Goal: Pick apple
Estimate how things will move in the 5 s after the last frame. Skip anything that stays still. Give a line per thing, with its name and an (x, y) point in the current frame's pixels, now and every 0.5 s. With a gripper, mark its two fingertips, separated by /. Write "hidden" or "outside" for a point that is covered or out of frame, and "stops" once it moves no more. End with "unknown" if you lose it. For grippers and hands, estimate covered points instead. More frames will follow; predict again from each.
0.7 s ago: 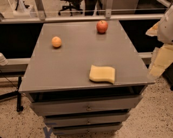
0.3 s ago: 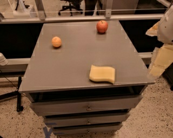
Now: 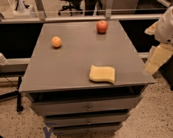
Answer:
robot gripper: (145, 73)/(145, 32) (135, 61)/(141, 26) (126, 51)/(135, 21) (117, 41)/(129, 18) (109, 32)/(122, 15) (104, 29)/(119, 13) (100, 32)/(115, 16) (97, 35)/(112, 20) (96, 34)/(107, 22) (96, 31)/(102, 23) (96, 29)/(101, 21)

